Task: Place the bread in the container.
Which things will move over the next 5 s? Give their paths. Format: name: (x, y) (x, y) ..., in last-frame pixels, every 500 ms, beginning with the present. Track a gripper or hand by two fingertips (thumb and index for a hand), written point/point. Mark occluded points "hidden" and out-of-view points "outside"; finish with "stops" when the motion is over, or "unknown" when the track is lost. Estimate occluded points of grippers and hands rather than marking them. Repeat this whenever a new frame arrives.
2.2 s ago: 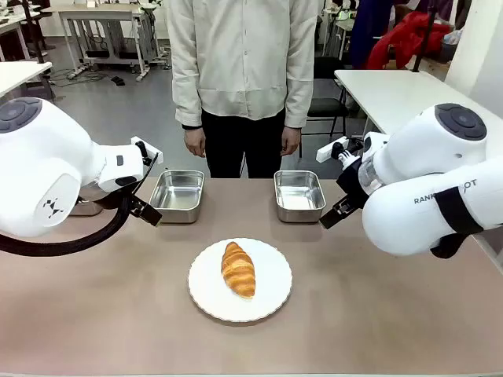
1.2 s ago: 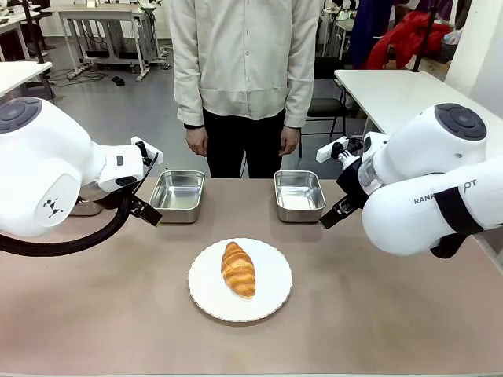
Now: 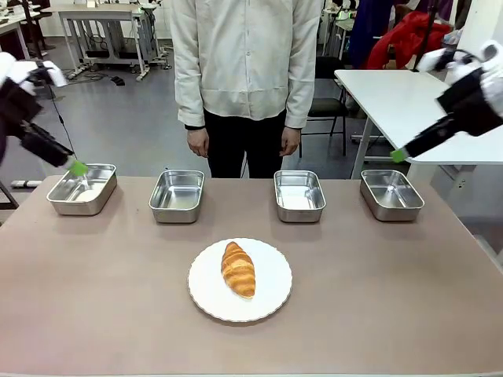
robot's left gripper: (78, 174)/(69, 158) (49, 173)/(45, 154) (46, 170)/(43, 151) outside outside outside stops
robot's right gripper: (423, 144)/(400, 158) (447, 149)/(427, 164) (444, 150)/(424, 165) (459, 149)/(443, 163) (471, 139)/(456, 151) (470, 137)/(456, 148) (468, 132)/(454, 142) stops

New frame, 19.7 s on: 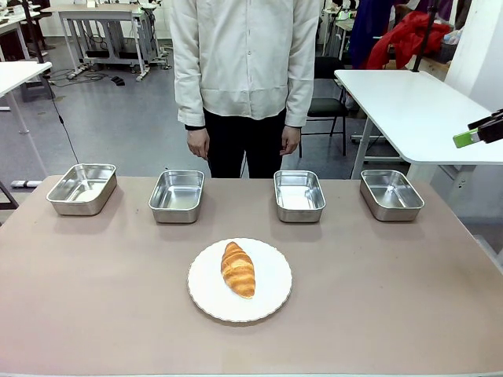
hand on the left: (207, 156)/(204, 159) (189, 159)/(182, 163) (192, 164)/(185, 170) stops
hand on the right: (283, 151)/(282, 155) (287, 151)/(285, 155) (305, 152)/(303, 156) (317, 153)/(314, 157) (315, 154)/(313, 158) (307, 153)/(305, 157) (296, 151)/(294, 155) (284, 150)/(284, 153) stops
robot's left gripper: outside outside outside outside outside (22, 121)/(16, 109) (156, 156)/(133, 146) (208, 202)/(177, 193) (203, 189)/(173, 181) (223, 202)/(189, 197) (250, 229)/(211, 234)

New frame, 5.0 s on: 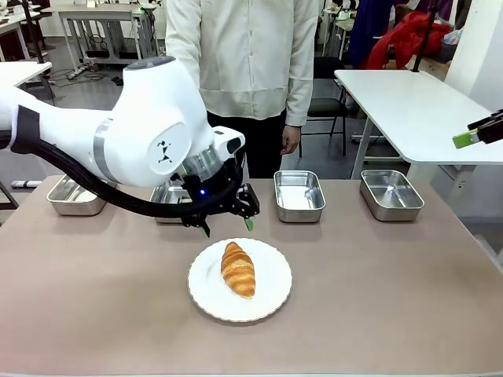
croissant: (238, 270) (238, 270) (238, 270) (238, 270) (239, 269) (240, 268) (235, 252) (226, 224) (192, 183) (158, 169) (151, 178)
robot's left gripper: (250, 229)/(211, 234) (261, 252)/(219, 258) (258, 265)/(218, 270) (256, 272)/(216, 276) (254, 272)/(224, 275) (255, 270)/(229, 273) (255, 270)/(230, 273) (252, 241)/(227, 243) (211, 180)/(185, 180) (167, 166)/(143, 165) (168, 179)/(147, 178)

